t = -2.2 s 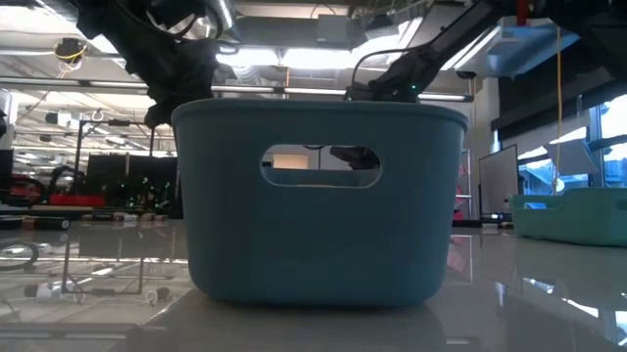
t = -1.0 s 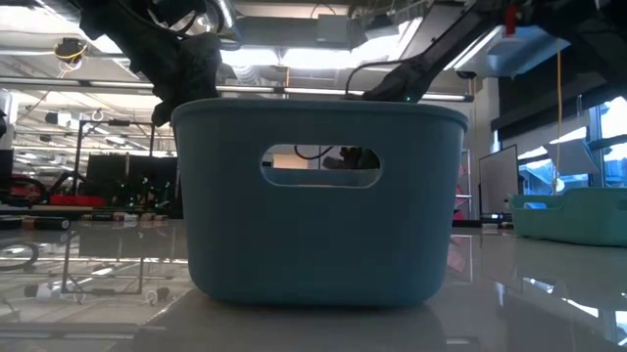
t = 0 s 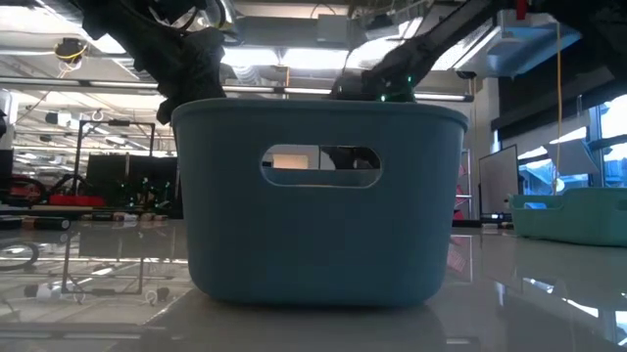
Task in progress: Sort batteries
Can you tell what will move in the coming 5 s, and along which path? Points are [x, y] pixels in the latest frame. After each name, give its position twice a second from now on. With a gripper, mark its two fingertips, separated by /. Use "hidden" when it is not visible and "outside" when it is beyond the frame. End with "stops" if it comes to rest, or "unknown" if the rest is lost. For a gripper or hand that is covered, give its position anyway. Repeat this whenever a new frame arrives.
silver and black battery: [490, 226] [490, 226] [490, 226] [490, 226] [490, 226] [490, 226] [489, 226] [487, 226] [477, 226] [456, 226] [454, 227]
robot's right gripper: [339, 197]/[362, 202] [417, 194]/[435, 185] [468, 210]/[490, 204] [467, 218]/[490, 215] [481, 219]/[490, 213] [486, 225]/[491, 218] [489, 234]/[496, 228] [487, 234]/[497, 231] [480, 233]/[489, 232] [457, 221]/[467, 222] [443, 217]/[451, 220]

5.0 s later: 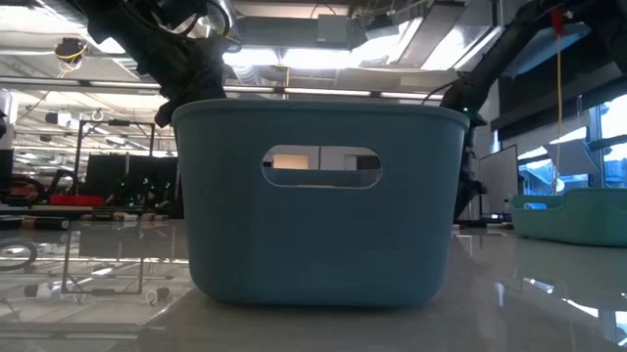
silver and black battery: [454, 227] [458, 228] [496, 234] [558, 242] [595, 248] [624, 256] hidden hidden hidden hidden hidden
robot's left gripper: [227, 133]/[236, 124] [226, 134]/[234, 126] [226, 134]/[234, 125] [227, 134]/[235, 125] [228, 133]/[235, 125] [230, 131]/[237, 123] [231, 130]/[237, 122] [232, 129]/[238, 121] [230, 130]/[237, 122] [213, 144]/[219, 136] [210, 145]/[216, 138]
robot's right gripper: [443, 217]/[451, 220] [443, 222]/[445, 220] [461, 240]/[463, 239] [444, 226]/[448, 223] [524, 149]/[517, 158] outside outside outside [416, 95]/[416, 97] [322, 119]/[321, 122] [331, 132]/[328, 140]

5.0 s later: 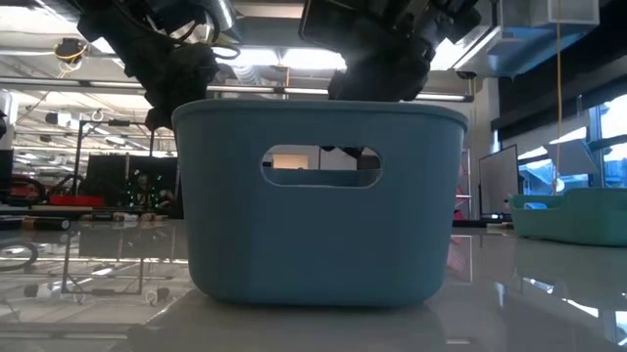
black battery with white label: [8, 223] [8, 223] [8, 223] [8, 223] [8, 223] [8, 223] [8, 223] [13, 224] [25, 223] stops
robot's left gripper: [210, 145]/[216, 138] [208, 146]/[215, 139] [93, 175]/[102, 169] [39, 193]/[29, 189] [51, 205]/[35, 206] [57, 218]/[38, 221] [41, 238]/[34, 240] [109, 212]/[105, 212] [228, 139]/[226, 138] [346, 32]/[346, 28] [355, 61]/[356, 57]
robot's right gripper: [331, 132]/[328, 140] [332, 128]/[325, 143] [370, 110]/[363, 119] [392, 83]/[386, 90] [403, 63]/[398, 71] [432, 54]/[426, 60] [460, 35]/[456, 43] [461, 64]/[460, 75] [484, 90]/[484, 99] [408, 26]/[406, 39] [366, 31]/[367, 59]

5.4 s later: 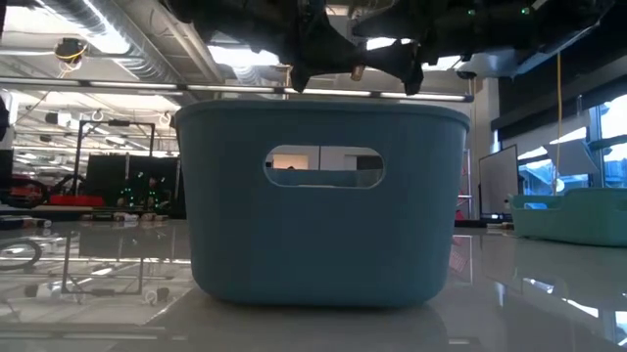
black and copper battery: [360, 62] [360, 59] [368, 57] [464, 110] [564, 165] hidden hidden hidden hidden hidden hidden
robot's left gripper: [361, 66]/[362, 62] [363, 62]/[364, 57] [356, 78]/[359, 68] [304, 144]/[307, 135] [316, 134]/[320, 126] [314, 135]/[319, 127] [310, 140]/[314, 131] [120, 161]/[120, 160] [68, 187]/[62, 189] [47, 211]/[35, 214] [31, 225]/[21, 228]
robot's right gripper: [351, 35]/[352, 60] [352, 45]/[352, 53] [357, 47]/[357, 53] [451, 105]/[452, 109] [555, 170]/[558, 171] [577, 203]/[582, 203] [546, 178]/[551, 179] [454, 101]/[459, 105] [454, 99]/[456, 103] [452, 97]/[454, 101] [441, 87]/[444, 93]

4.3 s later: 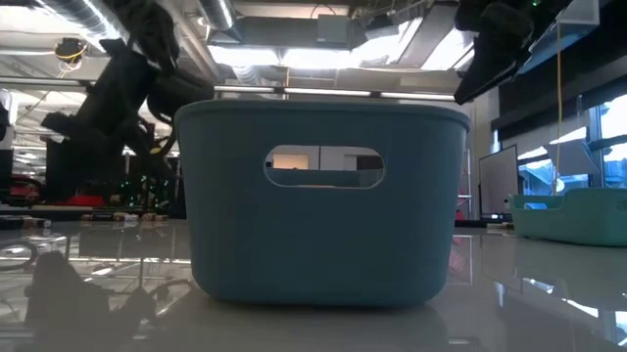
black battery with white label: [25, 223] [27, 223] [43, 219] [127, 156] [215, 75] [273, 95] [274, 95] [274, 96] hidden hidden hidden
robot's left gripper: [59, 200]/[50, 202] [35, 224]/[21, 228] [28, 226]/[26, 227] [131, 185]/[131, 185] [230, 69]/[229, 67] [279, 101]/[277, 98] [293, 104]/[291, 101] [279, 108]/[276, 103] [285, 121]/[271, 97] [267, 114]/[254, 86] [188, 140]/[181, 132]
robot's right gripper: [456, 100]/[457, 104] [450, 95]/[452, 100] [437, 83]/[440, 89] [437, 83]/[440, 89] [433, 78]/[436, 86] [420, 76]/[423, 84] [417, 96]/[420, 104] [415, 97]/[418, 104] [415, 97]/[418, 104] [416, 98]/[419, 104] [419, 106]/[422, 109]

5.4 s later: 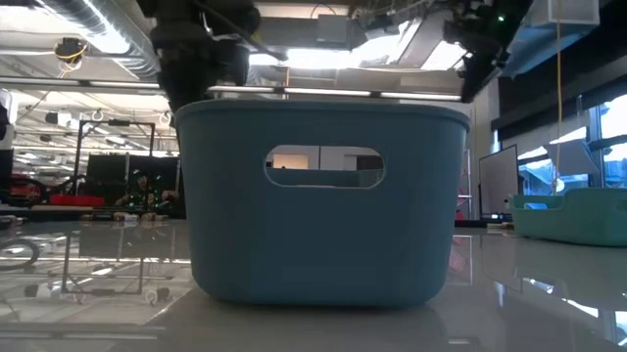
robot's left gripper: [197, 145]/[195, 138] [219, 141]/[219, 134] [227, 136]/[224, 129] [225, 134]/[222, 127] [229, 132]/[226, 125] [229, 132]/[225, 125] [228, 133]/[224, 125] [229, 132]/[225, 125] [230, 132]/[226, 125] [236, 130]/[232, 123] [239, 129]/[236, 121]
robot's right gripper: [463, 103]/[465, 104] [544, 160]/[543, 159] [568, 190]/[563, 188] [595, 209]/[569, 207] [594, 222]/[564, 219] [600, 230]/[569, 224] [597, 229]/[567, 222] [585, 199]/[572, 197] [600, 195]/[599, 195] [616, 201]/[616, 201] [595, 212]/[595, 212]

